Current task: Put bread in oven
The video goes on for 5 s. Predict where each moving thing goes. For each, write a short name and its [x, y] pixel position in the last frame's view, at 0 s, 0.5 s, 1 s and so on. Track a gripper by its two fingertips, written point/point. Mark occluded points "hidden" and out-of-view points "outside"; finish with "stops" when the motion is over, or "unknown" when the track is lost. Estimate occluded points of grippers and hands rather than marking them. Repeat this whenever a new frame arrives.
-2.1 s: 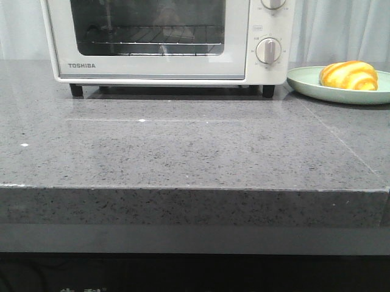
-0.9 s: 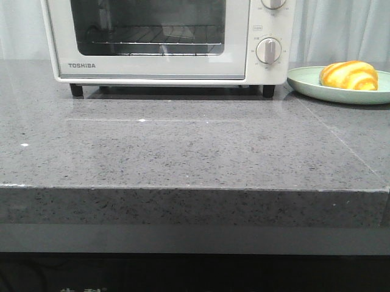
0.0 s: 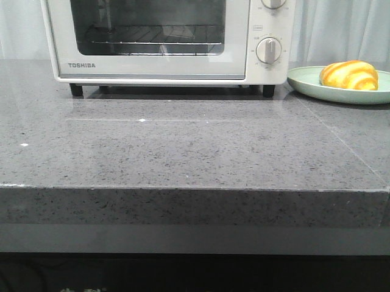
white oven door with glass window: [149, 36] [149, 36] [149, 36] [149, 36] [147, 37] [143, 57] [136, 101] stops
golden croissant bread: [349, 77] [349, 77] [349, 77] [349, 77] [349, 77] [349, 77] [349, 77] [349, 77] [349, 77] [349, 77] [351, 69]
robot's right gripper: outside outside outside outside outside outside outside outside [371, 48]/outside [347, 87]/[387, 88] [355, 87]/[377, 87]

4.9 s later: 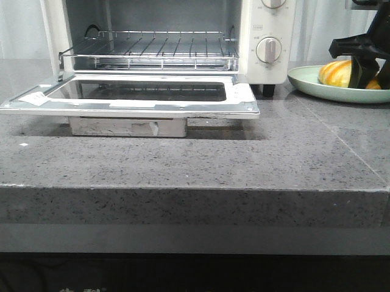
golden croissant bread: [350, 77] [354, 38] [313, 13] [211, 8] [173, 17] [167, 24] [168, 30] stops
robot's right gripper: [353, 92]/[376, 92] [372, 37]/outside [365, 34]/outside [217, 19]/[247, 25] [168, 30]/[193, 26] [158, 38]/[179, 30] [153, 36]/[186, 23] [164, 33]/[207, 23] outside outside outside

